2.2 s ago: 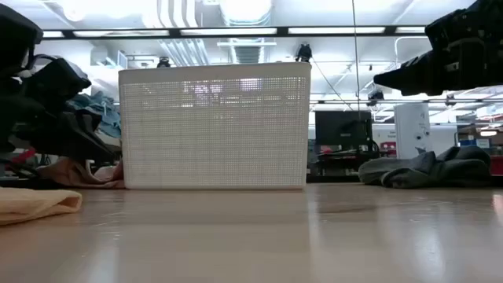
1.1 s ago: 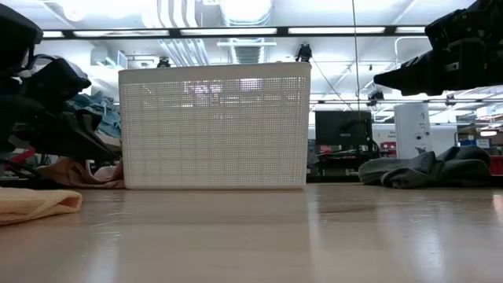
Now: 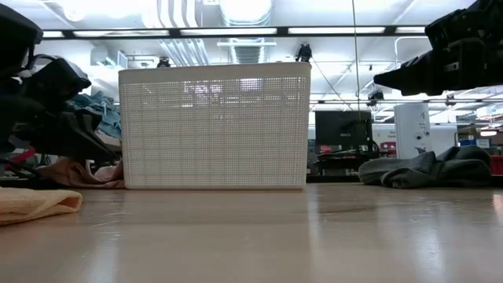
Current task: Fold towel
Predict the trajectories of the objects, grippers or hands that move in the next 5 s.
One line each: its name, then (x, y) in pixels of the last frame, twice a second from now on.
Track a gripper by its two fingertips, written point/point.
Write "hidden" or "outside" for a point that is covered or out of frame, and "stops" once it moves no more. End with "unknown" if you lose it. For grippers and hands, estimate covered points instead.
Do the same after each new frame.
left gripper: (118, 158)/(113, 160) (118, 158)/(113, 160) (118, 158)/(113, 160) (127, 143)/(123, 147) (125, 146)/(122, 150) (140, 88)/(138, 92) (144, 36)/(142, 42) (129, 34)/(128, 40) (97, 70)/(94, 74) (64, 107)/(60, 109) (64, 115)/(60, 116)
right gripper: (373, 78)/(375, 82) (373, 78)/(375, 82) (373, 78)/(375, 82) (373, 77)/(375, 81) (373, 77)/(375, 81) (371, 45)/(372, 49) (356, 14)/(357, 19) (334, 9)/(336, 14) (325, 16)/(327, 20) (315, 24)/(318, 27) (317, 35)/(320, 38)

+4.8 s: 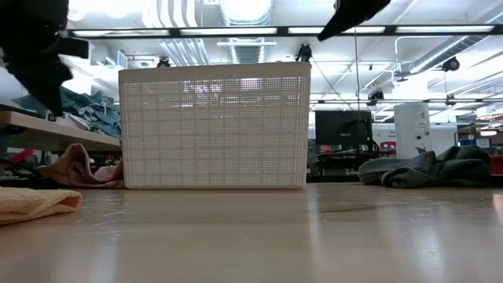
white perforated basket: (215, 127) (215, 127) (226, 126) (225, 123) (214, 113) (216, 116) (228, 120) (240, 124) (244, 126) stops
pink towel: (94, 171) (94, 171) (94, 171) (94, 171) (94, 171) (94, 171) (94, 171) (94, 171) (94, 171) (94, 171) (94, 159)
left gripper: (63, 114)/(59, 116) (65, 117)/(61, 117) (86, 134)/(83, 134) (87, 138)/(83, 138) (82, 147)/(78, 147) (82, 147)/(78, 147) (80, 148)/(76, 148) (77, 150)/(73, 150) (85, 146)/(81, 146) (78, 151)/(74, 151) (63, 121)/(60, 121)
right gripper: (317, 37)/(321, 40) (317, 33)/(320, 35) (327, 13)/(330, 16) (334, 18)/(337, 21) (334, 19)/(337, 22) (334, 19)/(337, 22) (335, 20)/(338, 23) (335, 20)/(338, 23) (332, 25)/(335, 28) (330, 27)/(333, 30) (336, 13)/(339, 17)

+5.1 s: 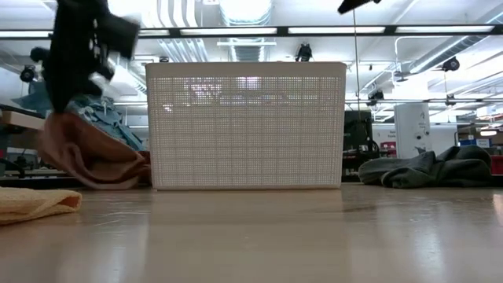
pink towel: (94, 156) (84, 132) (87, 124) (94, 119) (101, 114) (103, 114) (105, 114) (107, 114) (111, 119) (114, 118) (127, 117)
left gripper: (61, 113)/(57, 113) (101, 35)/(97, 37) outside outside outside outside outside outside outside outside outside
right gripper: (338, 9)/(341, 13) (326, 4)/(329, 8) (307, 15)/(310, 20) (287, 32)/(290, 37) (266, 48)/(270, 53) (269, 43)/(272, 48) (271, 37)/(274, 43) (273, 32)/(276, 38) (243, 17)/(245, 24) (201, 18)/(205, 28) (184, 8)/(189, 16)

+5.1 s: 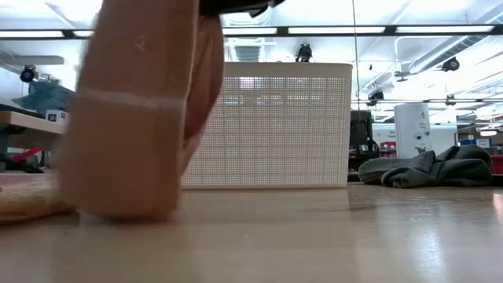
pink towel: (130, 116) (149, 110) (174, 98) (218, 163) (224, 185) (224, 185) (224, 184) (225, 183) (227, 182) (228, 178) (228, 173)
left gripper: outside outside outside (75, 27)/(66, 26) (110, 106)/(97, 111) (160, 173)/(142, 183) (183, 171)/(165, 189) (207, 151)/(194, 164) (230, 131)/(223, 140) (244, 107)/(240, 113) (242, 77)/(238, 83)
right gripper: (182, 5)/(187, 13) outside outside (337, 67)/(341, 74) (345, 109)/(351, 115) (338, 111)/(344, 117) (331, 105)/(337, 111) (325, 98)/(331, 104) (320, 92)/(326, 98) (307, 87)/(315, 99) (281, 84)/(297, 112)

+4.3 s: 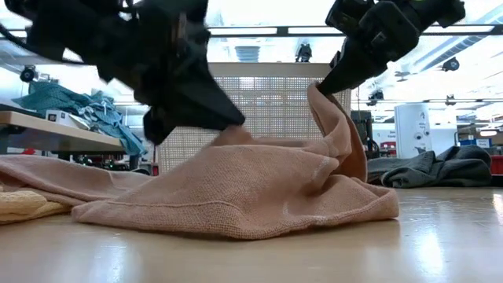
pink towel: (228, 181) (228, 175) (228, 169) (210, 154) (192, 140) (213, 132) (261, 128) (305, 130) (330, 152) (329, 161) (325, 161)
left gripper: (244, 119)/(240, 125) (243, 89)/(239, 95) (241, 58)/(237, 65) outside outside outside outside outside (141, 37)/(109, 39) (107, 94)/(92, 143) (47, 147)/(36, 169)
right gripper: (317, 88)/(322, 94) (291, 85)/(304, 107) (266, 83)/(286, 119) (266, 73)/(280, 98) (266, 64)/(274, 76) outside outside outside outside (385, 36)/(391, 42) (384, 55)/(390, 61)

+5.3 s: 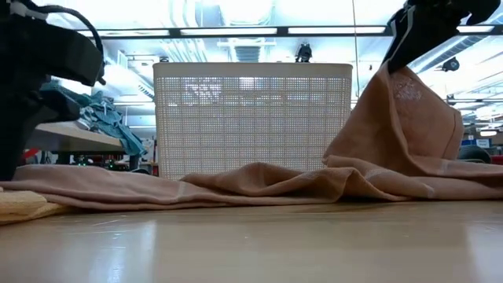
pink towel: (322, 161) (318, 153) (314, 145) (285, 141) (269, 141) (229, 145) (245, 164) (249, 169) (248, 171) (259, 166) (271, 161)
yellow waffle towel: (35, 205) (104, 160) (173, 114) (180, 109) (228, 155) (204, 198) (216, 224) (220, 228) (215, 224) stops
left gripper: (11, 179)/(2, 184) outside outside outside outside outside (97, 2)/(90, 5) (114, 66)/(76, 84) (81, 147)/(39, 166) (102, 124)/(71, 150) (142, 85)/(115, 120)
right gripper: (383, 66)/(390, 72) (372, 61)/(380, 66) (362, 55)/(369, 60) (346, 32)/(354, 42) (352, 46)/(367, 68) (357, 153)/(368, 167) (344, 133)/(351, 141) (307, 153)/(314, 159) (293, 177)/(301, 181) (288, 142)/(296, 147) (280, 105)/(287, 111)

